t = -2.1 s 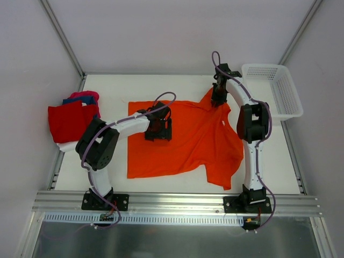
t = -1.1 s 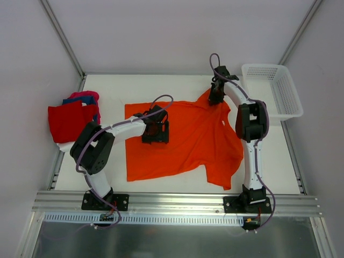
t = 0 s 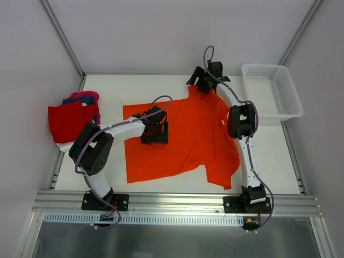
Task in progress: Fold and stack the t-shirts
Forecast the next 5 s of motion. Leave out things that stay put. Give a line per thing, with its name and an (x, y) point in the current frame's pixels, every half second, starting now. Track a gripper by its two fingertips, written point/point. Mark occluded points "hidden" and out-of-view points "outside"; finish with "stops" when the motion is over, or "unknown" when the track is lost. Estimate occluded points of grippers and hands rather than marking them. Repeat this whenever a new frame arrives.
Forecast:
robot's left gripper: (151, 143)/(166, 143) (151, 144)/(166, 143) (158, 139)/(173, 139) (152, 125)/(165, 122) (155, 127)/(167, 123) (156, 127)/(167, 124) (155, 128)/(167, 124) (155, 128)/(166, 125) (154, 128)/(165, 124) (151, 130)/(163, 127) (148, 133)/(160, 131)
robot's right gripper: (188, 85)/(198, 90) (193, 86)/(204, 89) (209, 86)/(223, 86) (208, 100)/(221, 99) (224, 106)/(224, 106) (220, 112)/(230, 112) (223, 118)/(233, 118) (227, 121)/(227, 121) (225, 130)/(225, 130) (228, 139)/(228, 139) (231, 143)/(231, 143)

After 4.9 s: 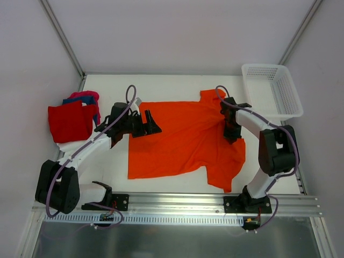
robot's left gripper: (149, 133)/(161, 130) (147, 132)/(159, 131) (143, 134)/(155, 134) (144, 137)/(156, 137) (147, 133)/(160, 132) (148, 133)/(161, 132) (148, 133)/(161, 132) (144, 117)/(157, 112) (134, 106)/(148, 100) (133, 101)/(148, 97) (134, 100)/(150, 98)
robot's right gripper: (231, 143)/(231, 143) (226, 141)/(226, 141) (228, 139)/(228, 139) (219, 141)/(219, 141) (218, 136)/(218, 136) (226, 146)/(226, 146) (233, 151)/(233, 151) (221, 107)/(224, 108) (220, 111)/(223, 112) (224, 104)/(227, 105) (226, 103)/(230, 105)

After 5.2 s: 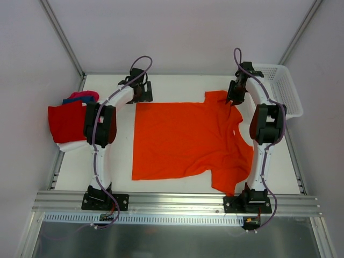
orange t-shirt: (193, 141) (193, 141) (193, 141) (193, 141) (193, 141) (193, 141) (193, 141) (192, 143) (192, 146) (193, 150) (193, 153)
robot's left gripper: (133, 103)/(149, 101) (134, 106)/(150, 105) (135, 105)/(150, 104) (138, 106)/(148, 105) (138, 106)/(148, 105) (138, 106)/(148, 105) (143, 106)/(143, 106) (139, 109)/(140, 109) (137, 111)/(137, 110) (137, 119)/(137, 119) (135, 128)/(136, 128)
robot's right gripper: (227, 104)/(232, 105) (228, 102)/(234, 104) (224, 103)/(230, 105) (224, 104)/(230, 106) (225, 94)/(233, 96) (223, 102)/(230, 104) (226, 104)/(226, 104) (228, 106)/(228, 106) (229, 113)/(229, 113) (230, 122)/(230, 122) (231, 130)/(231, 130)

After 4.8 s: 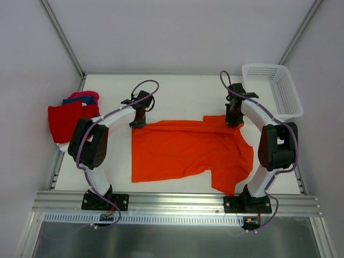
orange t-shirt: (193, 152) (193, 154) (195, 155) (195, 155) (195, 155) (195, 155) (195, 155) (195, 154) (194, 152) (190, 143) (188, 136)
robot's left gripper: (137, 127)/(137, 127) (134, 130)/(134, 130) (130, 136)/(140, 136) (129, 126)/(149, 126) (142, 133)/(142, 133) (144, 131)/(145, 131) (144, 131)/(145, 131) (136, 133)/(137, 133) (138, 129)/(139, 129) (138, 120)/(139, 120) (131, 115)/(132, 115)
robot's right gripper: (231, 127)/(231, 127) (232, 133)/(232, 133) (234, 139)/(234, 139) (229, 128)/(244, 130) (225, 135)/(225, 135) (219, 135)/(219, 135) (220, 137)/(220, 137) (222, 137)/(222, 137) (220, 134)/(220, 134) (213, 122)/(213, 122) (213, 115)/(213, 115)

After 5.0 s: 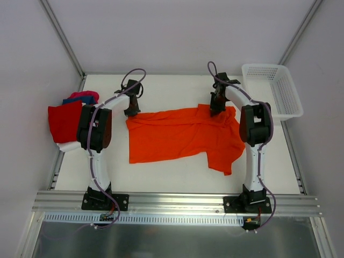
robot's left gripper: (132, 115)/(133, 115) (124, 106)/(133, 104) (136, 109)/(148, 108) (132, 123)/(148, 122) (129, 123)/(142, 121) (128, 118)/(141, 116) (122, 118)/(134, 116) (128, 118)/(132, 118) (128, 124)/(128, 124) (134, 134)/(135, 134) (139, 138)/(140, 138)
robot's right gripper: (212, 116)/(212, 116) (212, 108)/(215, 108) (204, 118)/(214, 117) (202, 137)/(213, 137) (207, 140)/(219, 140) (206, 141)/(218, 142) (206, 142)/(218, 142) (206, 142)/(218, 143) (205, 142)/(217, 142) stops

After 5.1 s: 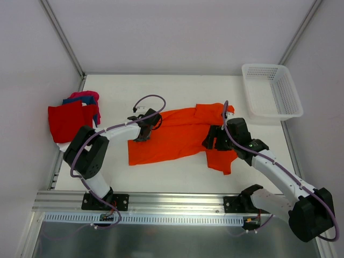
robot's left gripper: (138, 138)/(139, 138) (133, 131)/(133, 131) (129, 119)/(130, 119) (129, 123)/(129, 122) (127, 115)/(127, 115) (127, 102)/(127, 102) (126, 93)/(127, 93) (122, 112)/(122, 112) (122, 123)/(131, 123) (118, 122)/(137, 121) (125, 118)/(142, 117)
robot's right gripper: (203, 143)/(215, 144) (202, 144)/(214, 145) (197, 140)/(198, 140) (175, 116)/(175, 116) (173, 121)/(173, 121) (172, 122)/(172, 122) (172, 122)/(172, 122) (173, 123)/(173, 123) (175, 125)/(175, 125) (176, 129)/(176, 129) (180, 129)/(180, 129)

